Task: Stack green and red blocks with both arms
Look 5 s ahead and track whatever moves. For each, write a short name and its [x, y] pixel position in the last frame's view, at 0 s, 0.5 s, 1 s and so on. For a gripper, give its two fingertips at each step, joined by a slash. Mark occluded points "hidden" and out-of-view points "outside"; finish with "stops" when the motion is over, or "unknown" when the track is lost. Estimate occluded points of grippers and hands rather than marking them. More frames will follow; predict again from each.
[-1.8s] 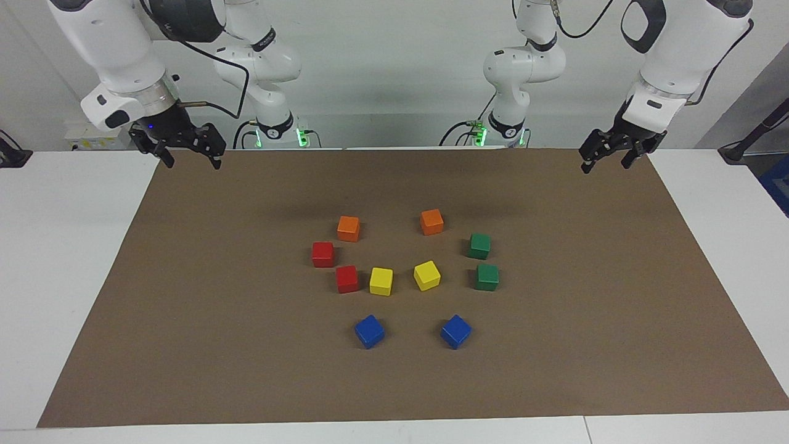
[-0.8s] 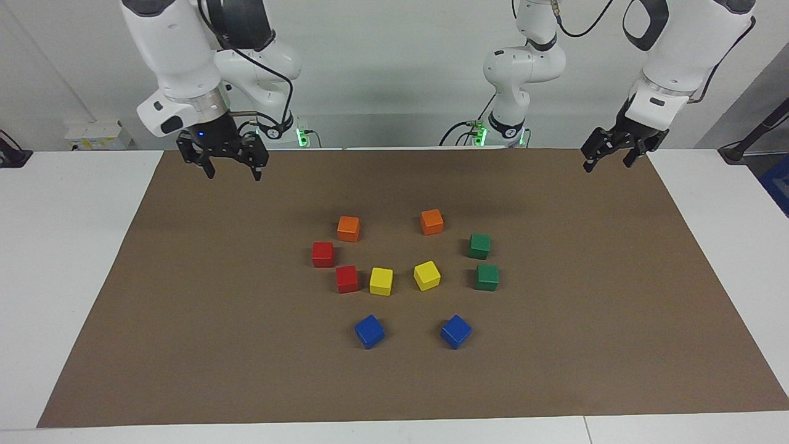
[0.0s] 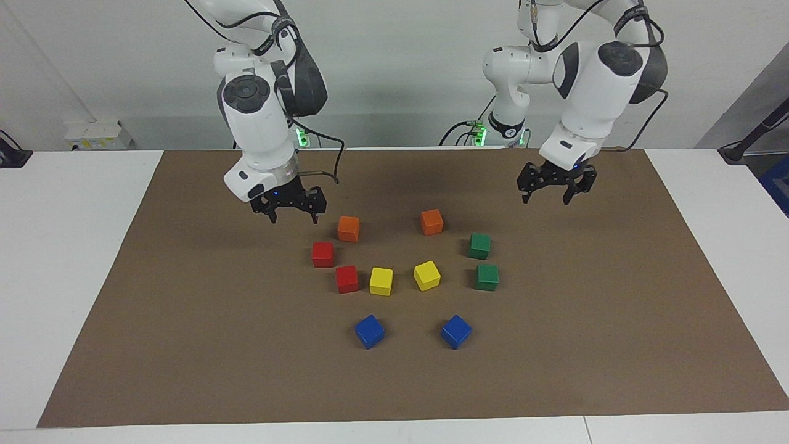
red block: [323, 254] [323, 254] [323, 254] [323, 254] [323, 254] [323, 254] [320, 255] [300, 261] [245, 275] stops
green block: [480, 245] [480, 245] [480, 245] [480, 245] [480, 245] [480, 245] [479, 246] [484, 244] [517, 230] [577, 210] [611, 211]
robot's left gripper: [527, 200]/[565, 201] [483, 220]/[518, 226] [476, 227]/[509, 233] [473, 236]/[506, 243] [462, 245]/[493, 253] [461, 245]/[493, 253] [464, 246]/[490, 251] [468, 247]/[486, 252] [503, 230]/[523, 232] [564, 209]/[585, 210] [605, 211]/[624, 212]
robot's right gripper: [276, 220]/[314, 221] [284, 236]/[320, 236] [294, 247]/[329, 246] [296, 250]/[331, 249] [304, 255]/[336, 254] [308, 254]/[338, 254] [307, 251]/[337, 251] [296, 255]/[317, 255] [233, 273]/[255, 272] stops

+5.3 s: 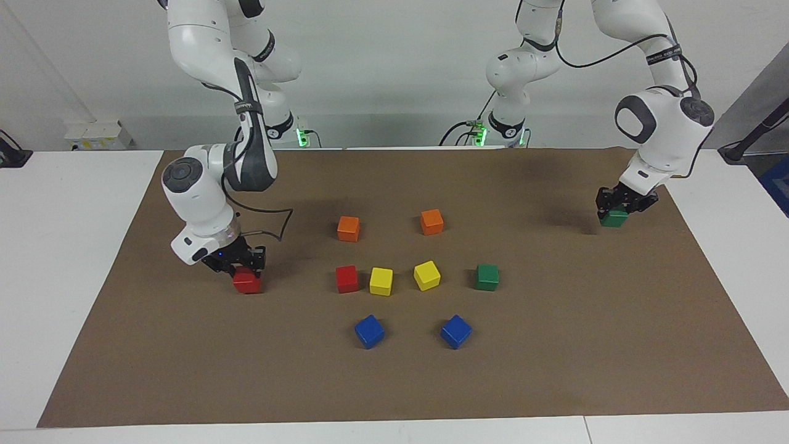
red block: [346, 279] [346, 279] [346, 279] [346, 279] [346, 279] [346, 279] [346, 279] [346, 279] [346, 279] [345, 281] [300, 273]
green block: [614, 216] [608, 226] [605, 228] stops
robot's left gripper: [603, 216]/[621, 217] [597, 226]/[615, 227] [596, 230]/[613, 231] [594, 231]/[611, 232] [595, 226]/[626, 228] [588, 227]/[625, 229] [516, 241]/[553, 247] [484, 258]/[519, 266] [478, 269]/[511, 276] [473, 271]/[507, 278] [472, 274]/[505, 281]
robot's right gripper: [237, 277]/[257, 275] [237, 277]/[257, 276] [227, 275]/[262, 273] [229, 248]/[269, 248] [306, 260]/[345, 263] [324, 271]/[362, 272] [331, 274]/[367, 273] [331, 276]/[365, 275] [331, 278]/[366, 277] [337, 281]/[356, 280] [291, 273]/[314, 273]

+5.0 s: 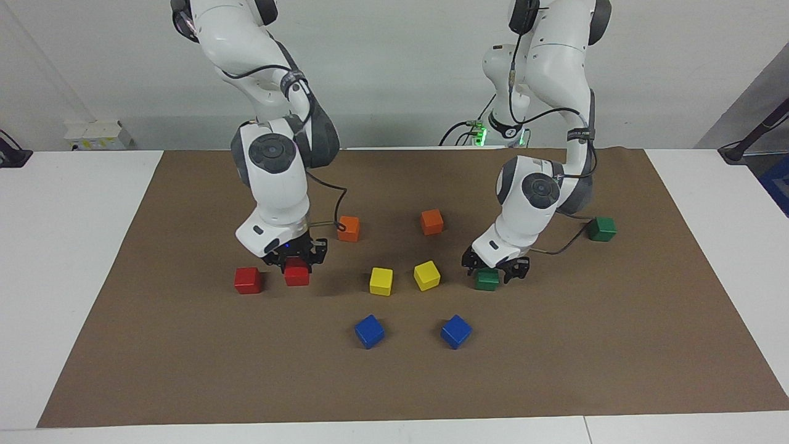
red block: [296, 273] [259, 269] [244, 268] stops
green block: [487, 277] [487, 277] [531, 259] [595, 224] [626, 216] [622, 218] [615, 220] stops
robot's left gripper: [471, 274]/[505, 281] [475, 276]/[494, 280] [510, 264]/[531, 266] [587, 219]/[609, 221] [621, 213]/[641, 216] [610, 218]/[629, 220] [603, 220]/[622, 222] [603, 221]/[622, 223] [598, 218]/[630, 222] [615, 212]/[650, 216] [637, 194]/[674, 194]
robot's right gripper: [286, 271]/[309, 270] [252, 263]/[275, 260] [230, 267]/[253, 265] [232, 266]/[254, 264] [227, 266]/[248, 265] [227, 268]/[248, 266] [229, 270]/[250, 268] stops

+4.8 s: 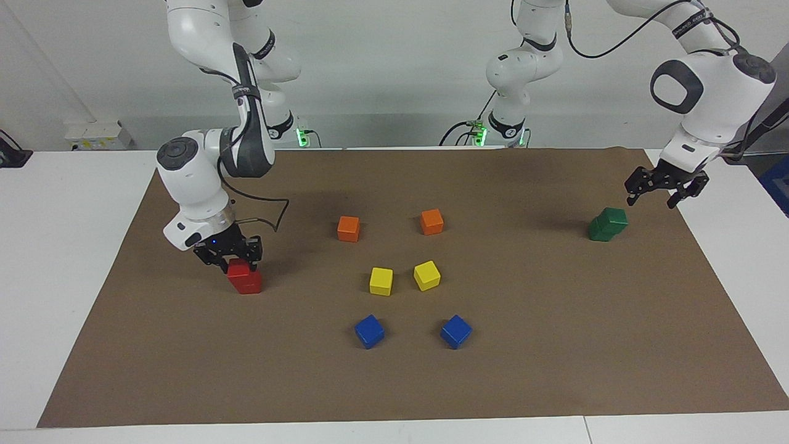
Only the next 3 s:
robot's left gripper: [632, 203]/[670, 205] [638, 176]/[675, 174] [618, 154]/[656, 150] [616, 154]/[653, 149] stops
robot's right gripper: [229, 271]/[253, 269] [222, 269]/[258, 267] [221, 269]/[258, 266] [215, 253]/[254, 249] [195, 193]/[238, 189] [162, 160]/[209, 158] [153, 165]/[199, 165]

